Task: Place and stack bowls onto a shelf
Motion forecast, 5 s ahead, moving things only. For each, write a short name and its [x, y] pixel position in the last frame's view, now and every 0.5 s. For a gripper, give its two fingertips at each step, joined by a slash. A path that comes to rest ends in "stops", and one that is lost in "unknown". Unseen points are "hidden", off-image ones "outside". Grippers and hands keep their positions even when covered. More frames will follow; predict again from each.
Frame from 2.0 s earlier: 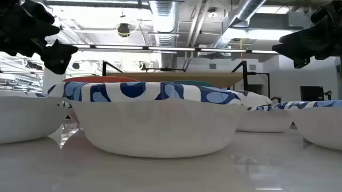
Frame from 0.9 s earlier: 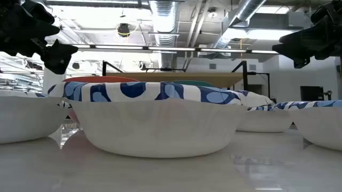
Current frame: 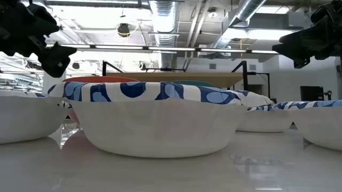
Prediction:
robot's left gripper: [77, 50]/[63, 31] [82, 54]/[78, 33] [87, 59]/[87, 39] [87, 60]/[88, 42] [89, 47]/[88, 28] outside [102, 8]/outside [106, 9]/outside [106, 11]/outside [105, 14]/outside [105, 14]/outside
robot's right gripper: [279, 42]/[272, 50] [279, 42]/[272, 50] [278, 41]/[272, 51] [278, 39]/[272, 52] [275, 18]/[270, 35] [267, 17]/[267, 30] [246, 27]/[246, 38] [208, 49]/[201, 49] [209, 87]/[199, 85] [205, 89]/[197, 87] [202, 90]/[201, 90]

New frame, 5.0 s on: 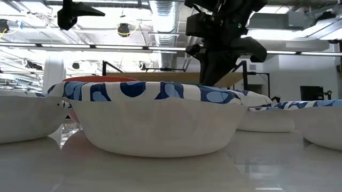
green bowl: [185, 106] [180, 81] [174, 34] [201, 55] [214, 52] [213, 64] [210, 68] stops
robot's left gripper: [105, 14]/outside [105, 14]/outside [104, 16]/outside [104, 16]/outside [103, 19]/[108, 2] [103, 21]/[108, 4] [101, 24]/[106, 8] [100, 26]/[106, 10] [100, 26]/[106, 10] [101, 29]/[107, 14] [103, 35]/[110, 20]
robot's right gripper: [202, 90]/[201, 90] [195, 66]/[195, 66] [192, 21]/[191, 21] [210, 44]/[210, 44] [217, 37]/[217, 37] [213, 61]/[213, 61] [211, 60]/[210, 61] [209, 41]/[209, 44] outside/[199, 7] [202, 49]/[190, 54] [207, 105]/[196, 107]

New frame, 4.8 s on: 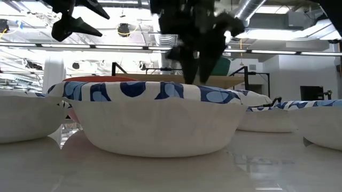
blue bowl: hidden hidden [193, 78] [207, 48] [221, 17] [209, 51] [211, 62] stops
robot's left gripper: [102, 34]/[109, 19] [103, 36]/[110, 21] [103, 36]/[110, 21] [103, 36]/[110, 22] [103, 38]/[111, 24] stops
robot's right gripper: [205, 83]/[192, 87] [200, 109]/[197, 109] [207, 66]/[207, 66] outside [216, 15]/[216, 15] [208, 51]/[208, 51] [213, 57]/[213, 57] [202, 27]/[202, 30] outside/[169, 4] [154, 49]/[144, 49] [139, 72]/[127, 69]

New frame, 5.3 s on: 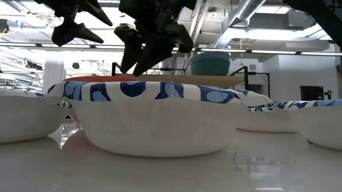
orange bowl: [102, 101] [111, 102] [121, 102] [134, 97] [160, 70] [168, 58] [165, 68] [164, 86] [165, 88] stops
pink bowl: [103, 110] hidden hidden hidden [159, 81] [167, 71] [164, 81] [163, 98] [164, 100] stops
robot's right gripper: [136, 74]/[124, 71] [141, 91]/[130, 88] [143, 95]/[138, 93] [167, 98]/[165, 98] [181, 59]/[180, 59] [184, 55]/[183, 55] [171, 63]/[171, 63] [176, 80]/[175, 81] [178, 79]/[176, 80] stops

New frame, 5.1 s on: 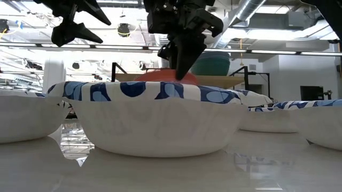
orange bowl: [166, 90] [168, 99] [168, 99] [166, 95] [176, 68] [187, 40] [196, 36] [203, 46] [209, 54] stops
white paper bowl with blue patterned rim: [159, 117] [159, 117] [159, 117] [159, 117] [155, 116] [152, 116] stops
robot's right gripper: [179, 78]/[174, 81] [180, 78]/[174, 82] [179, 80]/[172, 83] [179, 88]/[178, 88] [182, 77]/[182, 77] [188, 23]/[188, 23] [205, 37]/[205, 37] [206, 48]/[206, 48] [207, 50]/[207, 50] [206, 45]/[206, 47] [199, 7]/[195, 14]

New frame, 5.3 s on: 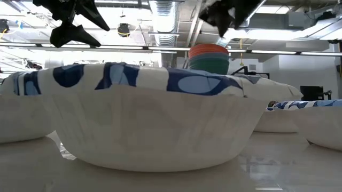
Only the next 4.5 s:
pink bowl: hidden hidden hidden hidden [189, 68] [200, 49] [207, 38] [208, 42] [208, 45] [208, 47]
robot's right gripper: [235, 29]/[222, 37] [245, 59]/[226, 64] [253, 93]/[234, 95] [244, 103]/[237, 103] [212, 63]/[211, 63] [183, 6]/[183, 6] [207, 40]/[207, 40] [206, 40]/[206, 40] [205, 38]/[205, 39] [205, 33]/[205, 35]

